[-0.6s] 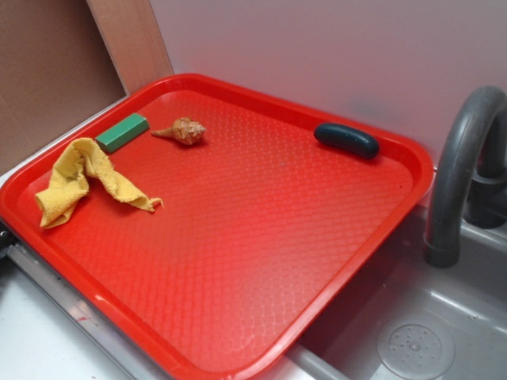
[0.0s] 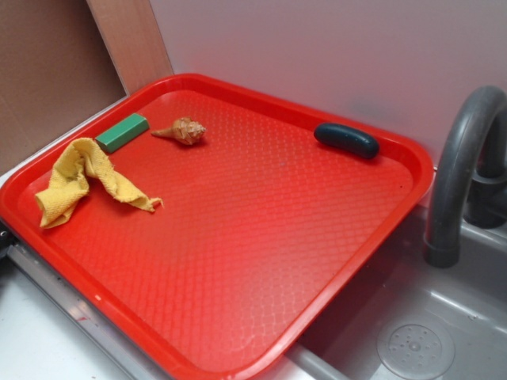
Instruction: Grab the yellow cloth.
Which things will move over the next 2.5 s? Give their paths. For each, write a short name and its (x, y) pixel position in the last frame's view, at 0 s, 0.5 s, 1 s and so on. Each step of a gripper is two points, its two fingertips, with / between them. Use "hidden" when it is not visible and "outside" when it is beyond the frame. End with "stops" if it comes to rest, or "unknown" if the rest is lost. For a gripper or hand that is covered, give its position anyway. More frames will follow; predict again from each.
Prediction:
yellow cloth: (87, 182) (87, 182) (87, 182) (88, 186) (90, 191) (91, 161)
black robot gripper: outside (40, 132)/(8, 107) (87, 169)/(54, 141) (102, 188)/(73, 165) (97, 194)/(82, 180) (90, 155)/(82, 146)

